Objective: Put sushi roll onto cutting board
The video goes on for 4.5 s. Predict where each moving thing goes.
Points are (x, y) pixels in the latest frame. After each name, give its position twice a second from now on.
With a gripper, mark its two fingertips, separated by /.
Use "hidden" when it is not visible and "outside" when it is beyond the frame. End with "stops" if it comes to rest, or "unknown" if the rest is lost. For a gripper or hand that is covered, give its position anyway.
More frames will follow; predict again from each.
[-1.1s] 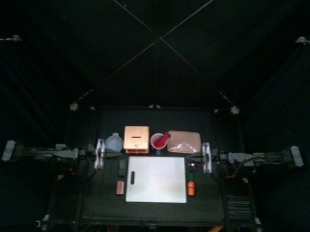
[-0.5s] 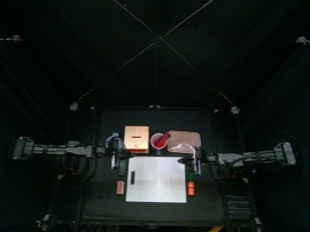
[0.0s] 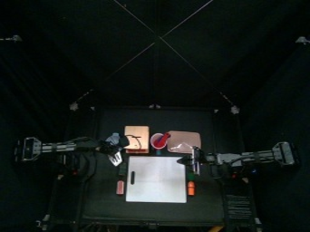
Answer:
dark green sushi roll: (123, 168) (123, 168) (123, 168) (123, 168) (124, 167) (135, 168) (151, 174) (155, 177) stops
left gripper: (127, 162)/(125, 157) (123, 168)/(123, 158) (119, 173)/(121, 160) (121, 176)/(124, 161) (123, 174)/(125, 162) (134, 174)/(136, 163) (150, 180)/(153, 169) (154, 183)/(157, 170) (150, 182)/(153, 169) (147, 181)/(151, 168)
right gripper: (176, 160)/(176, 162) (177, 158)/(177, 160) (178, 156)/(178, 158) (178, 156)/(178, 158) (178, 156)/(178, 158) (179, 156)/(179, 158) (183, 155)/(183, 157) stops

